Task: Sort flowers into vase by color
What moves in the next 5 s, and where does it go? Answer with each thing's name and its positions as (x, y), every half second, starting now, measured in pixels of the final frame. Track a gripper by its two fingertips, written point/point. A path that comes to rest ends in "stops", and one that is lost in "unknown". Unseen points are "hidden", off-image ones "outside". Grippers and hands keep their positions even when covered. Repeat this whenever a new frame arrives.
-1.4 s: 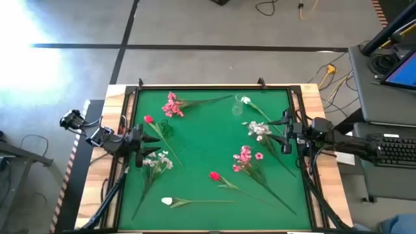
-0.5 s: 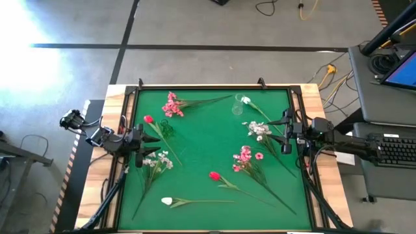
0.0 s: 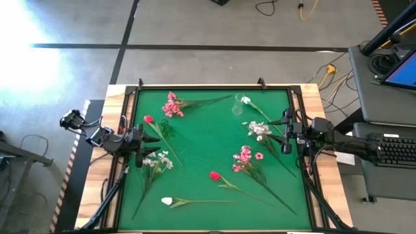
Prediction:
robot's left gripper: (160, 141)/(160, 148) (160, 141)/(160, 148) (160, 141)/(160, 148) (160, 141)/(160, 148) (159, 135)/(158, 141) (157, 131)/(157, 139) (158, 132)/(157, 139) (165, 140)/(165, 146) (165, 138)/(165, 145) (165, 134)/(166, 140) (164, 128)/(166, 135)
robot's right gripper: (263, 136)/(263, 127) (263, 136)/(263, 127) (263, 136)/(263, 127) (263, 136)/(263, 127) (263, 136)/(263, 127) (262, 132)/(263, 124) (262, 124)/(262, 121) (256, 133)/(256, 132) (262, 140)/(265, 137) (262, 138)/(265, 134) (262, 139)/(264, 134)

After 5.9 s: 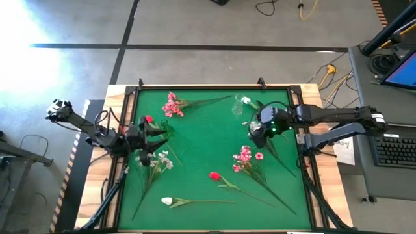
robot's left gripper: (168, 132)/(169, 140) (172, 133)/(174, 142) (171, 130)/(174, 137) (171, 128)/(174, 135) (171, 127)/(174, 134) (171, 127)/(174, 134) (171, 126)/(174, 134) (171, 126)/(174, 133) (166, 117)/(170, 124) stops
robot's right gripper: (250, 139)/(255, 134) (249, 140)/(254, 134) (252, 141)/(260, 133) (257, 141)/(266, 133) (264, 145)/(274, 138) (264, 147)/(274, 140) (266, 152)/(275, 144) (266, 151)/(275, 143) (266, 149)/(274, 140) (264, 149)/(273, 141) (266, 150)/(276, 143)

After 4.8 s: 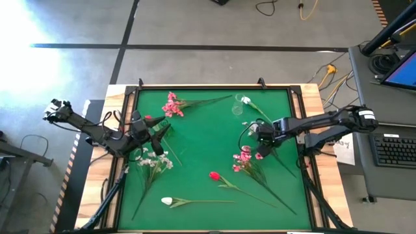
white flower bunch: (266, 141) (265, 142) (263, 143) (263, 144) (265, 144) (270, 145) (271, 146) (271, 146) (270, 145) (267, 136) (264, 120)
pink flower bunch: (256, 173) (256, 172) (255, 166) (255, 164) (255, 162) (255, 162) (255, 162) (255, 162) (255, 161) (254, 158) (251, 152)
robot's right gripper: (265, 150)/(275, 142) (263, 151)/(272, 144) (263, 148)/(267, 145) (265, 148)/(266, 148) (267, 150)/(270, 148) (272, 153)/(279, 148) (270, 153)/(279, 148) (272, 155)/(280, 150) (274, 152)/(275, 152) (273, 147)/(274, 147) (265, 127)/(266, 127)

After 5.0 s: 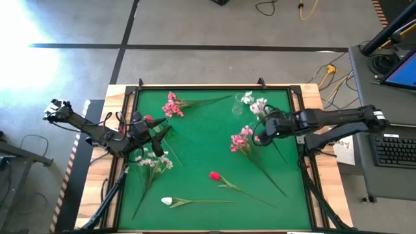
white flower bunch: (264, 122) (257, 99) (253, 84) (256, 76) (258, 67) (257, 68) (254, 72) (251, 76) (248, 81) (245, 80) (241, 78)
robot's right gripper: (266, 129)/(266, 128) (261, 110)/(261, 110) (241, 98)/(241, 98) (246, 76)/(246, 76) (249, 74)/(249, 74) (246, 75)/(246, 75) (245, 78)/(247, 76) (242, 84)/(248, 80) (241, 90)/(250, 84) (246, 96)/(255, 90) (248, 106)/(256, 102)

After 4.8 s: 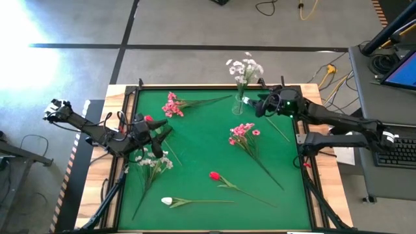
red tulip: (160, 135) (160, 135) (160, 135) (160, 135) (160, 135) (160, 135) (160, 135) (159, 134) (159, 132) (159, 130) (159, 125)
robot's left gripper: (168, 122)/(172, 129) (172, 131)/(174, 136) (172, 142)/(176, 144) (167, 145)/(172, 145) (159, 142)/(165, 141) (162, 142)/(168, 141) (162, 144)/(168, 143) (161, 144)/(164, 144) (161, 144)/(161, 144) (157, 140)/(157, 140) (154, 136)/(154, 136)
robot's right gripper: (248, 101)/(257, 97) (246, 113)/(253, 108) (245, 120)/(252, 113) (245, 122)/(251, 115) stops

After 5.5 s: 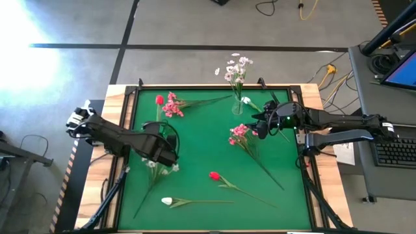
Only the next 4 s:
red tulip: (159, 120) (172, 128) (185, 136) (200, 145) (214, 154) (204, 155) (198, 158) stops
robot's left gripper: (156, 134)/(156, 134) (167, 135)/(167, 135) (173, 143)/(173, 143) (197, 174)/(197, 174) (207, 159)/(207, 159) (192, 156)/(192, 156) (188, 160)/(190, 164) (196, 158)/(199, 165) (195, 158)/(197, 163)
robot's right gripper: (245, 125)/(251, 117) (245, 125)/(251, 117) (245, 125)/(251, 117) (245, 125)/(250, 117) (245, 135)/(250, 124) (246, 136)/(250, 126) (248, 143)/(252, 134) (250, 151)/(254, 142) (250, 151)/(254, 142)

